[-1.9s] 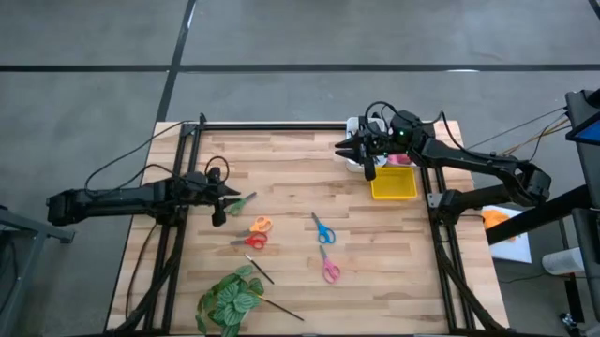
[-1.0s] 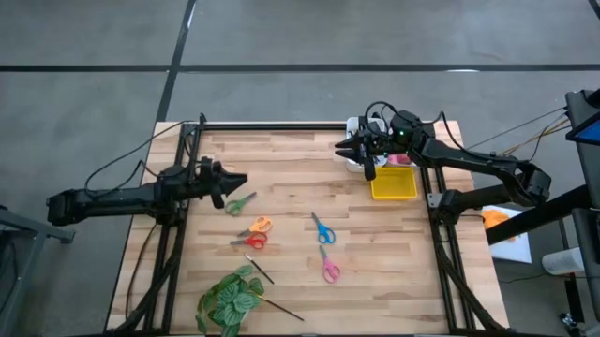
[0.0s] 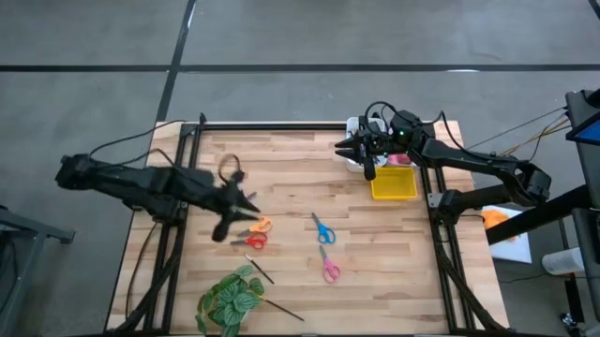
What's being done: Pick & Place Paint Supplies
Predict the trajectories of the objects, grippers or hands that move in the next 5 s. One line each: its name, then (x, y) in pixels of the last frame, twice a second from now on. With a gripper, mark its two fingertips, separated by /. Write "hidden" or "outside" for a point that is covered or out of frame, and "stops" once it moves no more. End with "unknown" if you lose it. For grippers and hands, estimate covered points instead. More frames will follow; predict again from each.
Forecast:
black paintbrush with white tip: (260, 270) (260, 270) (260, 270) hidden (257, 272) (259, 269) (262, 264) (273, 246) (294, 212) (317, 194) (322, 198)
robot's left gripper: (260, 212)/(258, 219) (275, 247)/(272, 253) (275, 262)/(273, 267) (264, 271)/(260, 276) (261, 269)/(257, 274) (260, 270)/(260, 271) (264, 266)/(264, 266) (277, 247)/(277, 247) (296, 209)/(296, 209) (322, 189)/(322, 190) (324, 199)/(324, 199)

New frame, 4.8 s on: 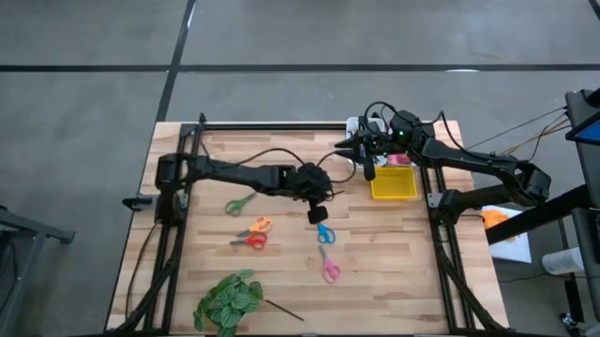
robot's left gripper: (327, 195)/(327, 195) (321, 200)/(321, 200) (318, 201)/(318, 201) (316, 202)/(317, 203) (319, 201)/(321, 205) (323, 179)/(324, 183) (268, 174)/(269, 179) (240, 180)/(240, 185) (241, 187)/(241, 192) stops

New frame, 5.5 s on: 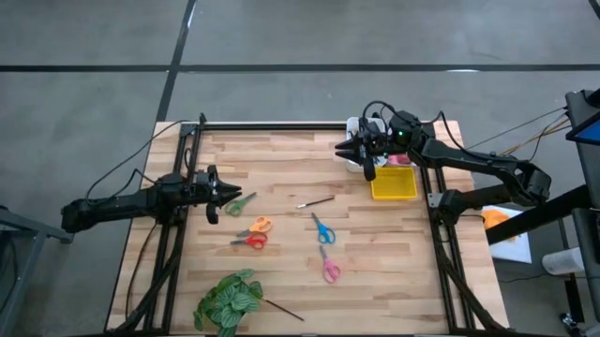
black paintbrush with white tip: (316, 202) (316, 202) (316, 202) (316, 202) (316, 202) (316, 201) (316, 198) (317, 198) (318, 198) (318, 196) (326, 180)
robot's right gripper: (335, 153)/(335, 148) (335, 154)/(336, 150) (331, 184)/(330, 179) (318, 198)/(318, 193) (314, 203)/(313, 198) (317, 207)/(316, 202) (318, 203)/(318, 198) (322, 202)/(321, 198) (322, 200)/(322, 200) (320, 200)/(320, 200) (320, 182)/(320, 181)

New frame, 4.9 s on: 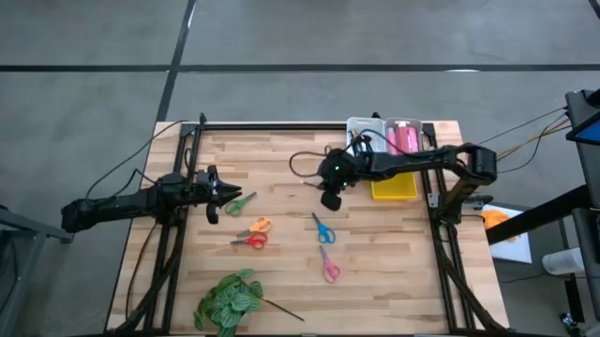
black paintbrush with white tip: (320, 187) (353, 153) (362, 148) (365, 147) (363, 148) (364, 148) hidden hidden (364, 148) stops
robot's right gripper: (318, 189)/(318, 188) (346, 150)/(346, 150) (368, 140)/(369, 140) (361, 147)/(362, 147) (358, 150)/(362, 150) (357, 148)/(361, 147) (347, 132)/(351, 130) (330, 150)/(332, 145) (330, 180)/(330, 175) (328, 204)/(329, 198) (303, 248)/(304, 241)

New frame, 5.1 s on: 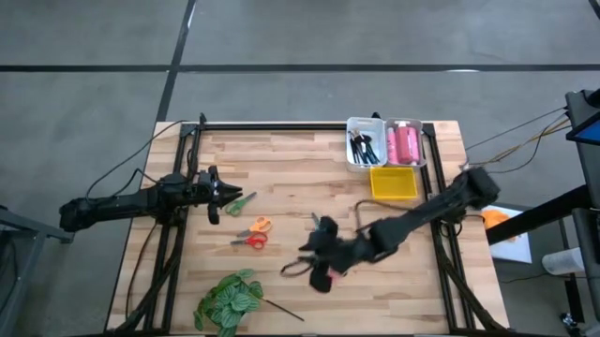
black paintbrush with gold ferrule: (277, 306) (277, 306) (277, 306) (277, 306) (278, 306) (281, 303) (284, 297) (283, 293) (283, 293) (285, 286) (293, 259)
robot's right gripper: (298, 257)/(300, 250) (282, 288)/(285, 281) (276, 304)/(278, 297) (275, 308)/(278, 302) (280, 309)/(282, 302) (287, 301)/(289, 295) (289, 294)/(291, 287) (290, 293)/(290, 293) (290, 294)/(290, 294) (293, 283)/(293, 283) (294, 252)/(294, 251)

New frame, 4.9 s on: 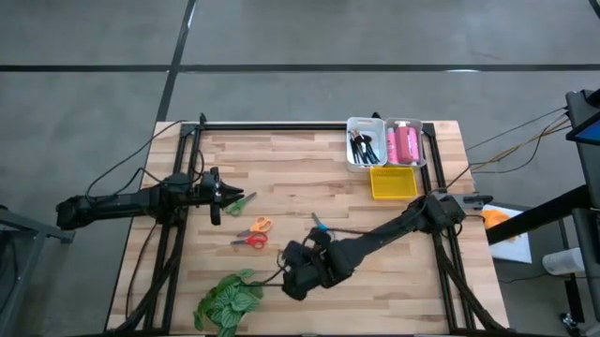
black paintbrush with gold ferrule: (289, 270) (310, 218) (346, 165) (362, 142) stops
robot's right gripper: (295, 260)/(295, 259) (304, 212)/(305, 212) (333, 164)/(333, 164) (356, 144)/(356, 144) (362, 136)/(363, 136) (357, 137)/(357, 137) (356, 143)/(356, 143) (355, 144)/(358, 143) (354, 143)/(359, 143) (353, 133)/(358, 132) (347, 148)/(351, 145)

